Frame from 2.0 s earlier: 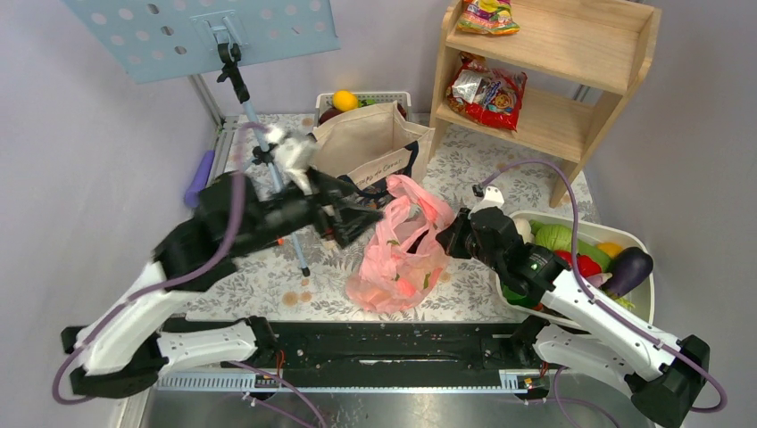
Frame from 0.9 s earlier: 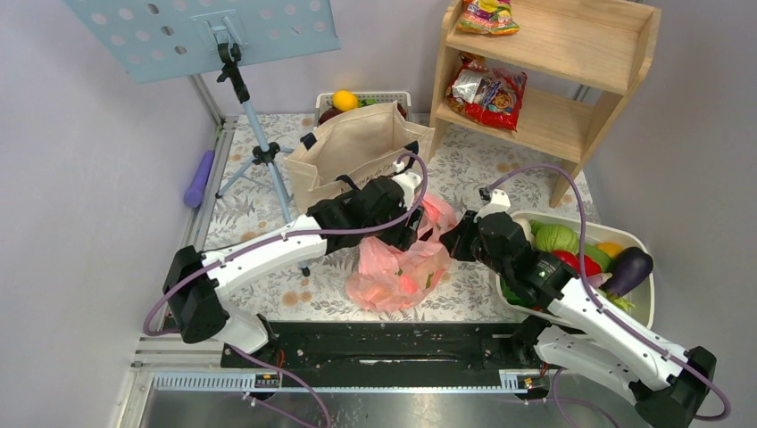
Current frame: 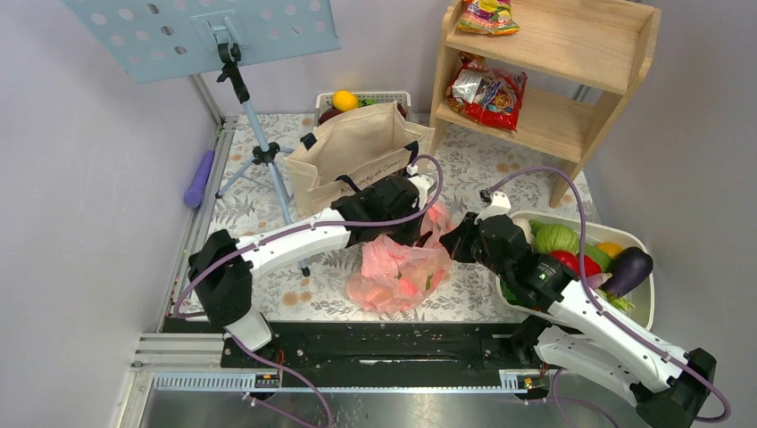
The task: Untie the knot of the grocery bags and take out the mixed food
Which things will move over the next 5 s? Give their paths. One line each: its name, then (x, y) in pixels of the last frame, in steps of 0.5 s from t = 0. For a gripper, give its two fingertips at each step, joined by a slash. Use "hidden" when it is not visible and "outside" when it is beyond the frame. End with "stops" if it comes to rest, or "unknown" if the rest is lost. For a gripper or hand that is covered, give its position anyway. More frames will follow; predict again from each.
pink plastic bag: (401, 259) (413, 246) (417, 236) (418, 234) (418, 233) (418, 233) (418, 232) (419, 231) (423, 231) (422, 239) (420, 246)
orange fruit: (406, 285) (405, 287) (410, 284) (412, 284) (412, 284) (412, 284) (412, 284) (412, 283) (416, 270) (412, 267) (407, 265)
small yellow banana: hidden hidden hidden hidden hidden hidden hidden hidden (433, 235) (431, 246) (428, 255)
dark purple grapes: (419, 240) hidden hidden hidden hidden hidden hidden hidden (410, 226) stops
robot's left gripper: (416, 235)/(419, 237) (382, 193)/(383, 193) (354, 193)/(355, 193) (342, 192)/(351, 194) (348, 196)/(366, 202) (380, 221)/(395, 219) (398, 209)/(410, 202) (414, 202)/(415, 201) (419, 260)/(420, 260) (405, 313)/(405, 314) (391, 294)/(402, 331)
robot's right gripper: (442, 238)/(442, 238) (469, 229)/(469, 229) (496, 209)/(496, 209) (493, 205)/(497, 206) (453, 217)/(478, 219) (430, 218)/(453, 214) (434, 223)/(456, 219) (441, 227)/(465, 224) (436, 215)/(457, 215) (419, 240)/(441, 241) (440, 272)/(467, 273)

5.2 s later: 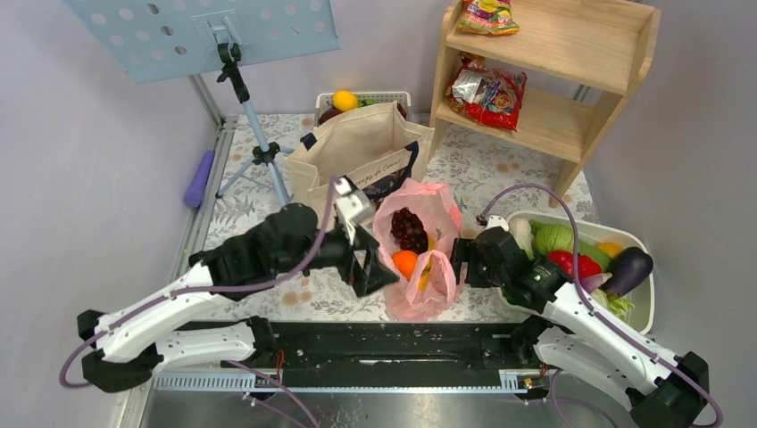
orange fruit: (405, 264) (406, 264) (406, 264) (406, 265) hidden hidden hidden hidden (440, 214) (481, 208) (471, 194)
small yellow banana: (427, 260) (427, 259) hidden hidden hidden hidden hidden hidden (431, 241) stops
robot's left gripper: (381, 247)/(400, 278) (361, 236)/(392, 245) (383, 242)/(383, 242) (379, 237)/(379, 237) (379, 238)/(380, 238) (380, 239)/(380, 239) (380, 239)/(380, 239) (379, 238)/(380, 239) (378, 237)/(378, 237) (369, 233)/(369, 234) (358, 229)/(360, 230)
robot's right gripper: (444, 273)/(473, 274) (446, 272)/(475, 273) (430, 235)/(454, 230) (400, 249)/(420, 245) (388, 243)/(416, 239) (392, 260)/(422, 256) (394, 271)/(416, 269) (402, 246)/(427, 245) (424, 204)/(451, 205) (468, 203)/(498, 205) (452, 188)/(481, 191)

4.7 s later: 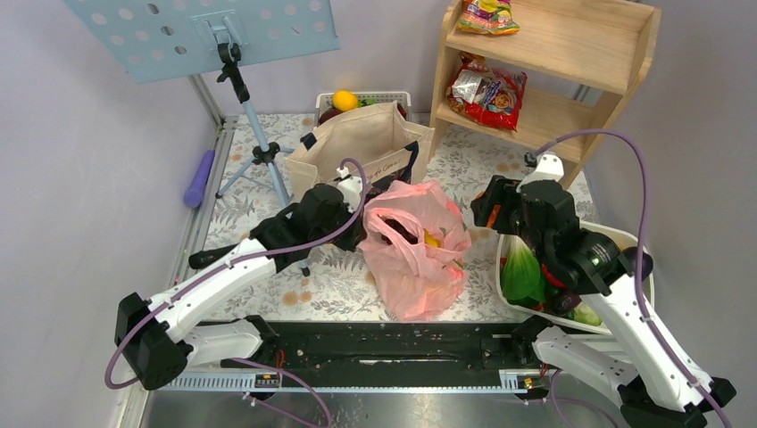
pink plastic bag: (415, 248) (412, 246) (412, 246) (412, 246) (423, 256) (430, 264) stops
beige canvas tote bag: (361, 169) (361, 169) (361, 169) (363, 170) (360, 190) (354, 214) (352, 220) (344, 220) (331, 218) stops
orange fruit: (487, 208) (456, 181) (450, 176) (450, 184) (448, 176) (422, 159) (413, 155) (395, 138) (376, 104) (376, 107) (378, 120)
small yellow banana: (431, 242) (426, 239) (425, 239) (425, 239) (434, 248) (439, 255) stops
dark purple grapes: (402, 236) (400, 238) (400, 239) (400, 239) (408, 249) (413, 257) stops
red snack pouch: hidden hidden hidden hidden hidden (363, 225) (363, 225) (352, 219) (337, 216) stops
robot's left gripper: (365, 234)/(366, 234) (338, 215)/(363, 229) (297, 174)/(336, 184) (320, 189)/(321, 189) (347, 208)/(348, 208) (334, 215)/(358, 231) (302, 174)/(338, 180) (303, 191)/(303, 191) (274, 205)/(275, 205) stops
robot's right gripper: (474, 203)/(504, 207) (436, 172)/(465, 175) (432, 171)/(459, 172) (435, 179)/(463, 180) (437, 178)/(465, 179) (401, 157)/(429, 156) (396, 150)/(424, 149) (383, 141)/(412, 139) (359, 91)/(386, 91) (365, 104)/(390, 104) (371, 109)/(397, 107)

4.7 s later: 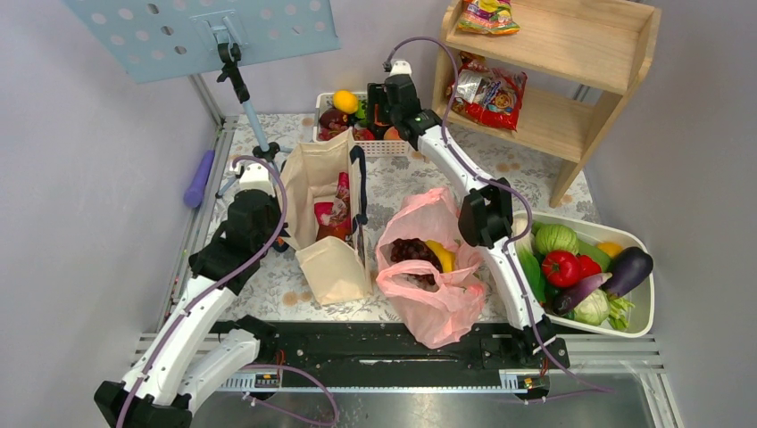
pink plastic bag: (432, 266) (432, 266) (432, 266) (432, 266) (432, 266) (432, 266) (432, 266) (433, 259) (430, 254) (428, 250) (426, 247)
small yellow banana: (440, 257) (440, 257) (440, 257) (440, 257) (440, 257) (440, 257) (440, 257) (436, 249) (435, 244) (435, 239) (437, 238)
dark purple grapes: (414, 259) (414, 259) (414, 259) (414, 259) (414, 259) (414, 259) (414, 259) (417, 249) (415, 243) (411, 237) (409, 233)
robot's left gripper: (273, 203)/(273, 203) (275, 202)/(276, 202) (278, 202)/(279, 202) (271, 195)/(303, 197) (360, 180)/(387, 201) (400, 216)/(413, 227) (408, 220)/(408, 220) (403, 189)/(404, 190) (384, 158)/(385, 158) (379, 186)/(380, 186) (371, 203)/(371, 204)
robot's right gripper: (369, 110)/(393, 109) (369, 105)/(398, 101) (368, 114)/(396, 109) (370, 116)/(402, 108) (433, 187)/(467, 182) (436, 231)/(462, 224) (397, 262)/(413, 248) (409, 282)/(409, 282) (435, 312)/(435, 312) (434, 305)/(452, 297) (408, 247)/(433, 238)

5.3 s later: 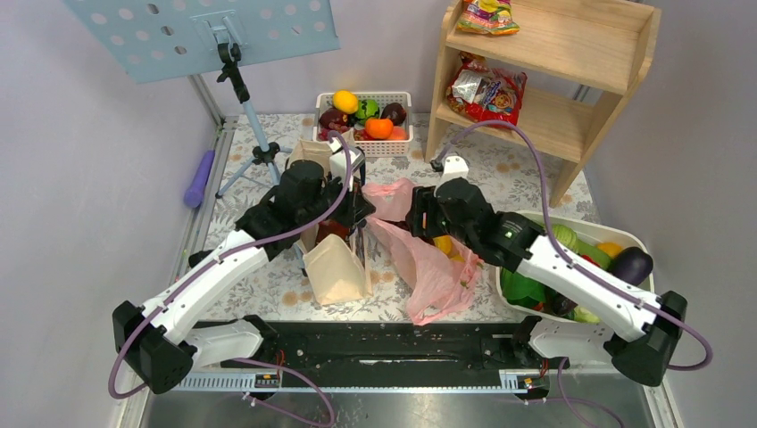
small yellow banana: (441, 242) (441, 248) hidden hidden hidden hidden (419, 242) (423, 219) (411, 194) (398, 197) (393, 180)
robot's left gripper: (374, 207)/(375, 207) (370, 205)/(371, 205) (370, 205)/(370, 205) (369, 205)/(370, 205) (369, 205)/(369, 205) (369, 204)/(369, 205) (367, 204)/(367, 204) (351, 192)/(377, 212) (378, 193)/(398, 217) (392, 200)/(408, 215) (398, 197)/(407, 204)
robot's right gripper: (407, 217)/(430, 213) (401, 234)/(427, 231) (399, 248)/(431, 243) (408, 278)/(430, 267) (413, 280)/(434, 267) (422, 267)/(423, 267) (407, 223)/(407, 223) (421, 199)/(421, 199) (415, 169)/(416, 169) (395, 173)/(395, 173) (396, 170)/(411, 179)

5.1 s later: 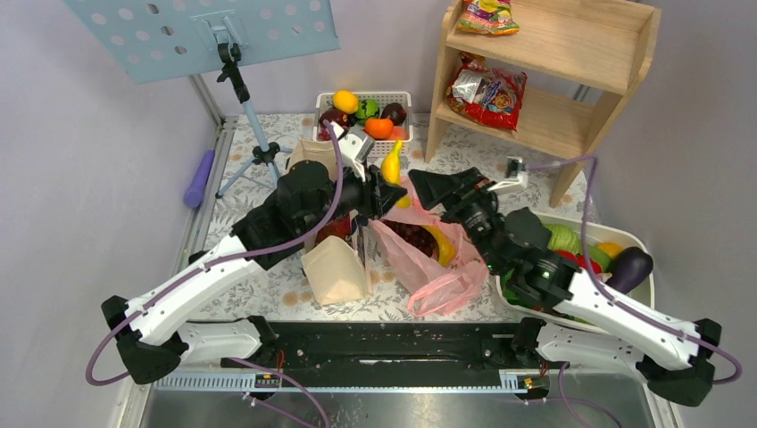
small yellow banana: (393, 173) (388, 101) hidden hidden hidden hidden hidden (371, 114) stops
long yellow banana: (441, 245) (441, 245) (441, 245) hidden hidden (439, 230) stops
robot's left gripper: (395, 182)/(405, 189) (386, 118)/(398, 123) (381, 91)/(393, 95) (376, 100)/(386, 106) (370, 93)/(380, 99) (354, 87)/(376, 100) (352, 89)/(380, 104) (382, 80)/(413, 100) (393, 152)/(417, 175) (402, 177)/(422, 205) (403, 198)/(409, 205)
robot's right gripper: (411, 170)/(431, 179) (458, 199)/(485, 210) (452, 223)/(477, 227) (490, 219)/(490, 219) (493, 225)/(493, 225) (486, 226)/(486, 226) (483, 227)/(483, 227) (470, 217)/(484, 221) (461, 221)/(491, 226) (460, 231)/(488, 233) (454, 223)/(473, 223)

